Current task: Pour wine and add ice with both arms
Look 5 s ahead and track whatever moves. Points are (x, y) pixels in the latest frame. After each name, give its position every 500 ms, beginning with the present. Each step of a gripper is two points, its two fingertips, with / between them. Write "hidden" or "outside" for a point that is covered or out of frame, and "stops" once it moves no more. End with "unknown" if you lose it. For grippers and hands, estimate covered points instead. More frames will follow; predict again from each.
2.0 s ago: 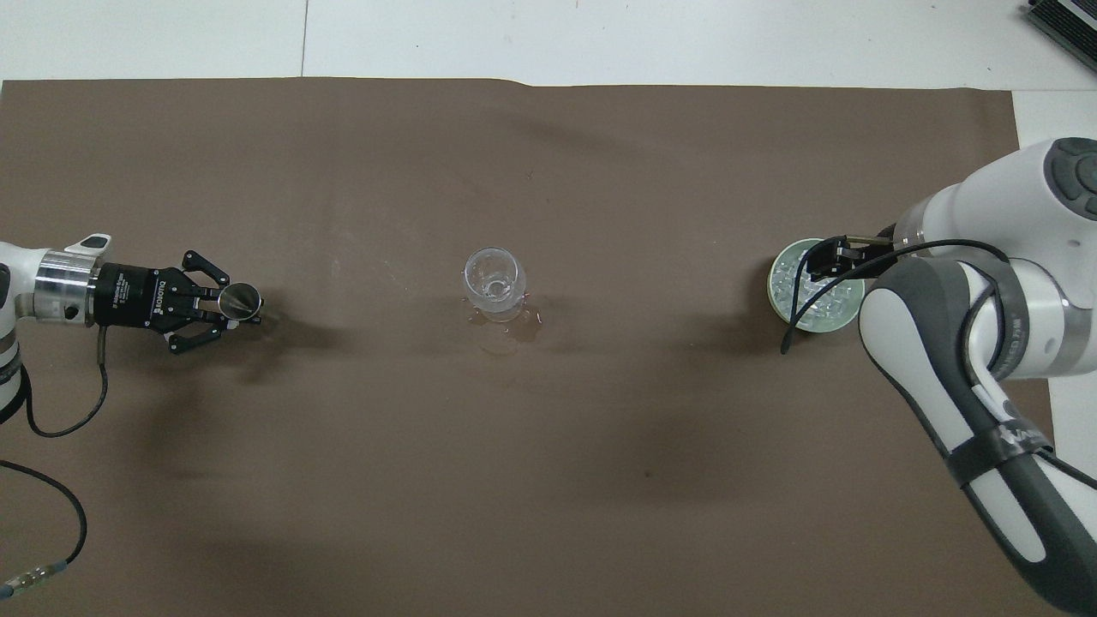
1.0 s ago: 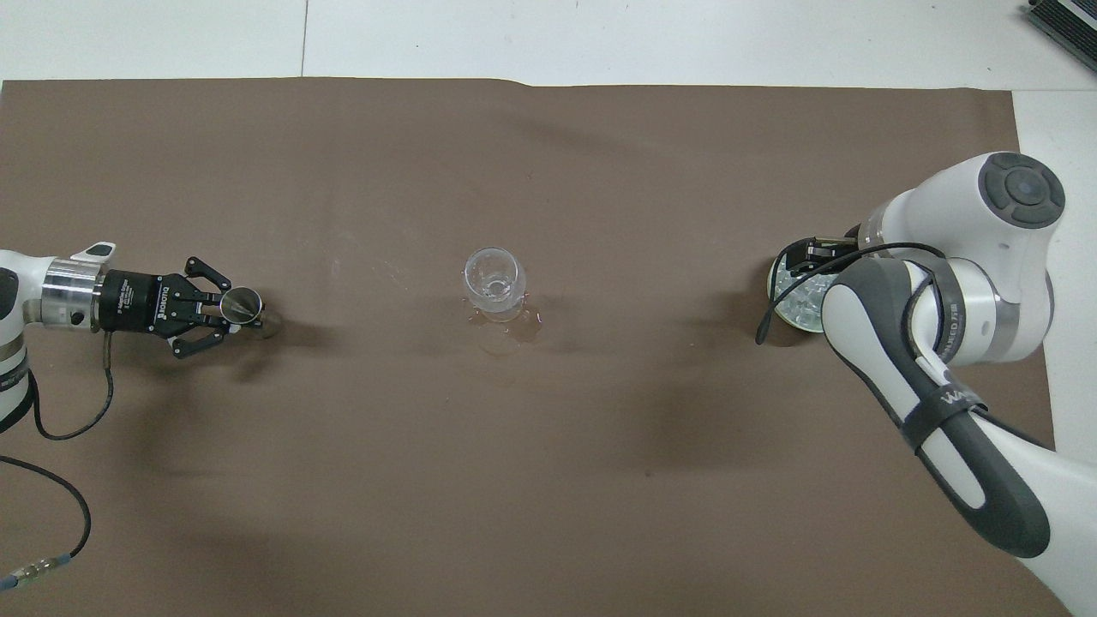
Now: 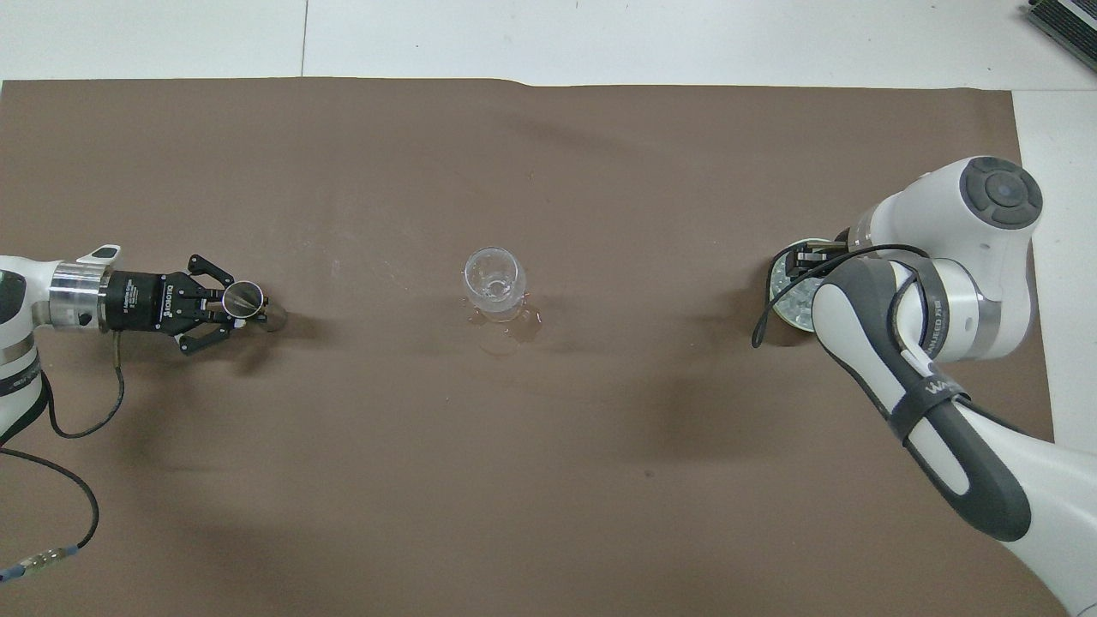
clear ice cube: (814, 279) (815, 277) (843, 266) (888, 264) (911, 263) (929, 260) (934, 258) (895, 259) (763, 266) (724, 264) (621, 266)
left gripper: (269, 298)/(267, 315) (274, 298)/(271, 317) (272, 298)/(269, 318) (264, 286)/(262, 335) (238, 274)/(229, 343) (210, 246)/(194, 318) (197, 234)/(174, 308) (172, 224)/(133, 294) (152, 229)/(80, 287) (146, 236)/(69, 286) (111, 264)/(109, 278)
right gripper: (812, 271)/(816, 286) (813, 271)/(817, 284) (842, 259)/(845, 272) (888, 254)/(888, 267) (911, 253)/(911, 267) (929, 250)/(929, 264) (934, 248)/(934, 262) (895, 249)/(895, 263) (763, 256)/(763, 271) (724, 254)/(724, 269) (621, 256)/(621, 271)

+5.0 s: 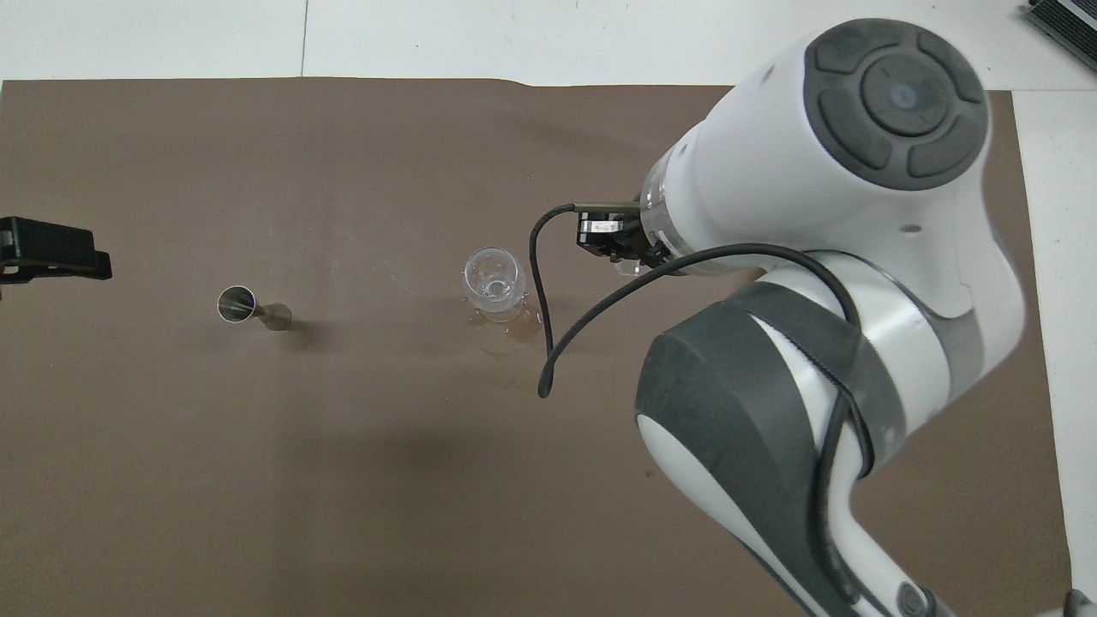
clear ice cube: (629, 266) (499, 271) (491, 274) hidden hidden hidden hidden hidden hidden (495, 284) (495, 284)
left gripper: (111, 260)/(110, 274) (98, 314)/(96, 329) (108, 300)/(106, 316) (104, 288)/(102, 303) (101, 285)/(100, 301) (104, 286)/(102, 301) stops
right gripper: (629, 255)/(629, 271) (499, 262)/(499, 278) (491, 265)/(491, 281) (490, 268)/(490, 283) (490, 269)/(490, 283) (490, 269)/(490, 283) (492, 265)/(492, 289) (482, 269)/(482, 297) (486, 266)/(486, 294) (546, 252)/(546, 281) (653, 241)/(653, 267)

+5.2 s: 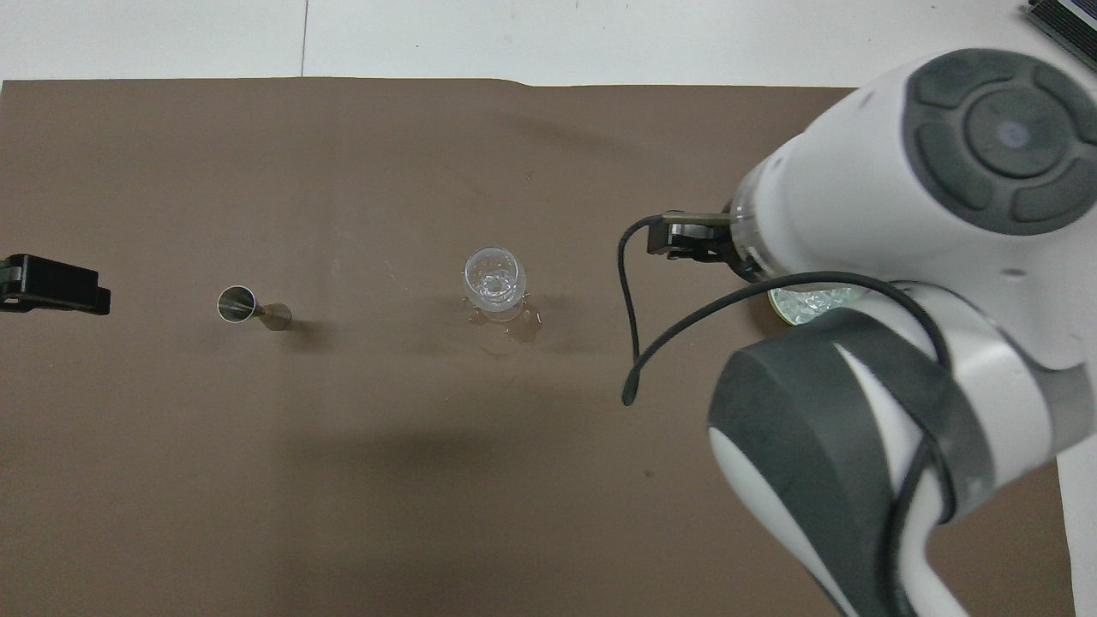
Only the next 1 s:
right gripper: (696, 238)/(696, 262) (872, 254)/(872, 280) (934, 274)/(934, 303)

